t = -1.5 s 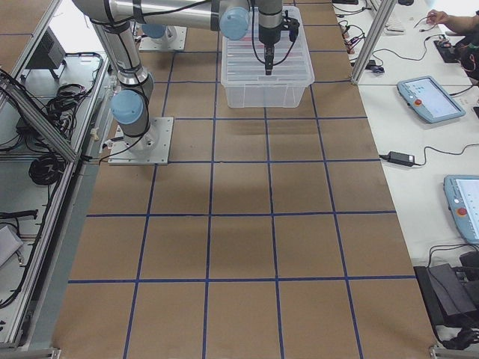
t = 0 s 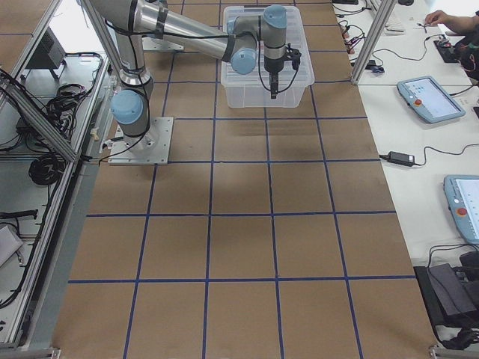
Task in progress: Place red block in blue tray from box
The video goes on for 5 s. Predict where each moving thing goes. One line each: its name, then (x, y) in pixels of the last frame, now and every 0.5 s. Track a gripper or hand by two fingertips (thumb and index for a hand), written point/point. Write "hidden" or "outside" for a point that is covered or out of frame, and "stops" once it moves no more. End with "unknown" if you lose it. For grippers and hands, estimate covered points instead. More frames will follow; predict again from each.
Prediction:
clear ribbed plastic lid: (266, 45) (266, 53) (266, 62) (266, 67) (266, 71) (266, 75) stops
right gripper: (274, 99)/(274, 96) (273, 107)/(273, 104) (273, 115)/(273, 112) (272, 121)/(272, 117) (270, 125)/(270, 121) (269, 128)/(269, 125) (267, 110)/(267, 107) (265, 85)/(265, 81) (264, 70)/(264, 67) stops

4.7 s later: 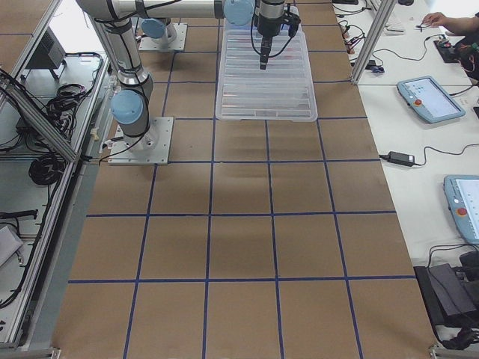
clear ribbed plastic lid: (266, 76) (266, 76) (266, 76) (266, 76) (266, 76) (266, 76) (266, 76) (266, 75) (266, 71) (265, 64) (265, 56)
right gripper: (263, 70)/(263, 67) (263, 70)/(263, 67) (264, 70)/(264, 67) (264, 81)/(264, 77) (262, 109)/(262, 106) (260, 136)/(261, 133) (257, 141)/(258, 137) (255, 142)/(256, 138) (256, 135)/(257, 131) (258, 124)/(259, 120) (260, 115)/(260, 111)

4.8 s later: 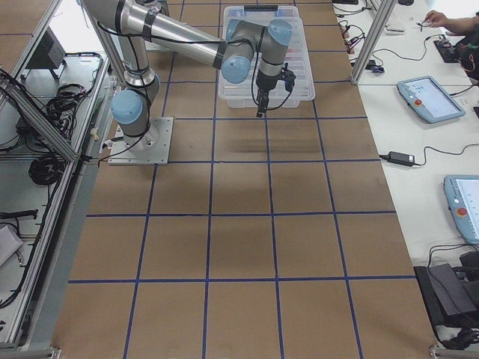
clear ribbed plastic lid: (265, 58) (265, 53) (266, 47) stops
right gripper: (259, 117)/(260, 114) (261, 110)/(261, 107) (262, 103)/(263, 100) (264, 89)/(264, 85) (265, 70)/(265, 67) (258, 61)/(258, 58) stops
human hand: (428, 25)/(423, 23) (428, 24)/(424, 22) (429, 24)/(425, 21) (439, 16)/(436, 13) (454, 5)/(451, 2) outside outside outside outside outside (442, 7)/(437, 3)

